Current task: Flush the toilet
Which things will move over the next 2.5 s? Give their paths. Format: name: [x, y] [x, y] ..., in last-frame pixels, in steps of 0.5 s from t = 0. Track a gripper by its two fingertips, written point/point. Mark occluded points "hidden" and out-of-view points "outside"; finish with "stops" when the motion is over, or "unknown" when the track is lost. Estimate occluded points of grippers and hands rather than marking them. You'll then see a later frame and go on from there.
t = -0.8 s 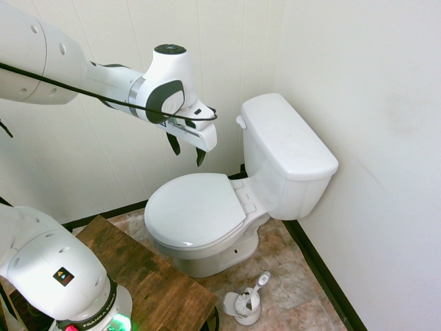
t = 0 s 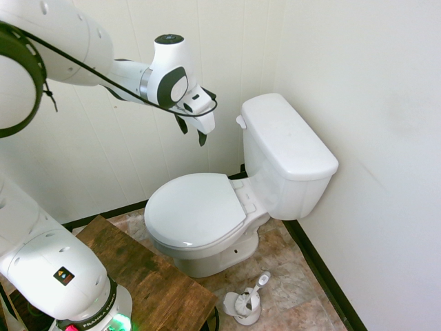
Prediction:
robot gripper: [185, 134]/[201, 146] [205, 120]/[218, 132] [225, 117]/[233, 126] [238, 122]/[240, 124] [242, 124]/[244, 126] [243, 123]/[245, 125]

